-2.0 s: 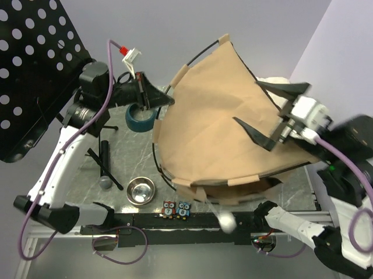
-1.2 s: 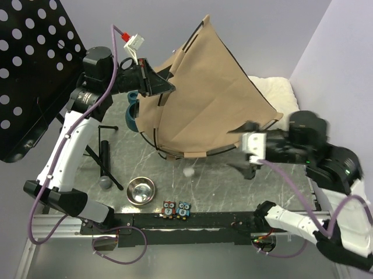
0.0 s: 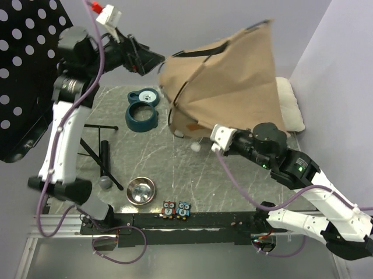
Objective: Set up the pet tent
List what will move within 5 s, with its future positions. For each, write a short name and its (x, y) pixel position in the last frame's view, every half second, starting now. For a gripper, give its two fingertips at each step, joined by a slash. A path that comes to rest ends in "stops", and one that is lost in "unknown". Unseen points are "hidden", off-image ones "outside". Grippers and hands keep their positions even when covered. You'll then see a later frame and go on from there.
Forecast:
tan fabric pet tent: (224, 91) (215, 107) (207, 132) (204, 122) (202, 111) (195, 97) (184, 77) (193, 70) (191, 66) (195, 58) (200, 51)
white fluffy cushion: (266, 105) (266, 105) (266, 105) (266, 105) (266, 105) (266, 105) (266, 105) (266, 105) (259, 122) (253, 134) (246, 144)
robot's left gripper: (149, 48)/(164, 57) (151, 88)/(162, 102) (167, 105)/(176, 116) (158, 109)/(166, 121) (173, 121)/(174, 121) (160, 88)/(160, 88) (154, 78)/(154, 78) (155, 72)/(155, 72) (152, 64)/(152, 64) (156, 49)/(156, 49) (144, 39)/(144, 40)
robot's right gripper: (220, 130)/(220, 129) (224, 119)/(224, 119) (225, 120)/(225, 120) (226, 118)/(226, 118) (226, 118)/(226, 118) (241, 87)/(271, 71) (260, 80)/(280, 75) (251, 106)/(266, 99) (248, 130)/(248, 130) (226, 168)/(226, 168) (237, 154)/(237, 154)

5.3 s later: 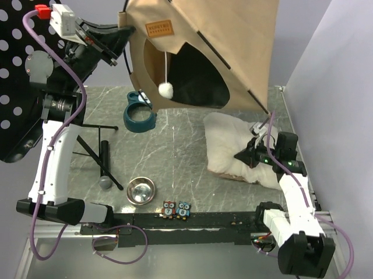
tan fabric pet tent: (202, 47) (204, 51) (203, 81) (203, 96) (204, 97) (204, 97) (204, 97) (203, 103) (202, 108) (201, 106) (200, 105)
white fluffy cushion: (243, 150) (232, 161) (224, 168) (218, 175) (216, 178) (216, 178) (215, 178) (211, 186) (205, 183) (198, 167) (190, 155)
robot's left gripper: (131, 25)/(132, 25) (144, 32)/(144, 32) (174, 65)/(174, 65) (177, 81)/(184, 86) (144, 98)/(157, 107) (171, 161)/(182, 163) (178, 163)/(192, 163) (190, 171)/(190, 171) (181, 176)/(181, 176) (179, 144)/(179, 144) (180, 146)/(180, 146)
robot's right gripper: (235, 155)/(235, 155) (222, 171)/(222, 171) (210, 177)/(210, 177) (198, 189)/(201, 169) (218, 170)/(230, 156) (234, 171)/(251, 178) (241, 165)/(259, 173) (231, 176)/(231, 176) (227, 174)/(227, 174) (213, 152)/(213, 152) (201, 144)/(201, 144)

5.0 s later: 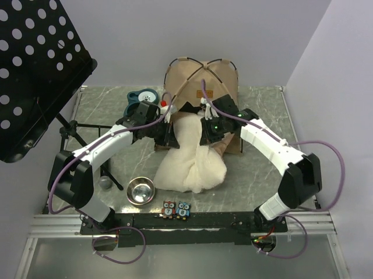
tan fabric pet tent: (200, 105) (198, 101) stops
white fluffy cushion: (190, 156) (194, 148) (197, 146) (200, 144) (201, 139) (200, 140) (198, 141) (199, 135) (201, 123) stops
robot's left gripper: (180, 147)/(180, 147) (181, 142)/(181, 142) (176, 136)/(176, 136) (176, 135)/(176, 135) (179, 127)/(179, 127) (170, 127)/(180, 127) (155, 147)/(168, 147) (169, 158)/(170, 158) (182, 118)/(182, 118) (165, 121)/(178, 125) (173, 132)/(180, 137)
robot's right gripper: (201, 144)/(201, 144) (198, 140)/(204, 137) (217, 125)/(234, 119) (223, 129)/(226, 129) (211, 113)/(218, 112) (206, 128)/(221, 118) (223, 159)/(239, 155) (227, 160)/(227, 160) (222, 117)/(222, 117) (217, 127)/(233, 122) (220, 140)/(230, 138)

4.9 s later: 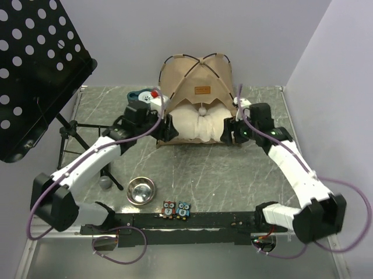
tan fabric pet tent: (198, 99) (198, 99) (196, 98) (195, 98) (194, 103) (194, 103) (197, 104) (215, 107) (234, 111) stops
white fluffy cushion: (202, 121) (200, 119) (197, 113) (196, 116) (194, 121) (194, 121) (198, 123) (214, 126) (233, 128) stops
robot's left gripper: (170, 128)/(178, 133) (181, 125)/(187, 127) (180, 115)/(190, 119) (175, 124)/(187, 130) (175, 112)/(187, 122) (168, 109)/(181, 121) (153, 113)/(165, 118) (190, 111)/(192, 112) (171, 102)/(184, 112) (143, 113)/(157, 121) (141, 111)/(145, 113)
robot's right gripper: (221, 139)/(233, 135) (215, 131)/(219, 129) (215, 120)/(217, 119) (211, 126)/(219, 120) (208, 134)/(222, 121) (224, 117)/(240, 106) (224, 107)/(227, 105) (264, 110)/(265, 110) (259, 116)/(279, 110) (244, 126)/(263, 117) (241, 133)/(259, 124)

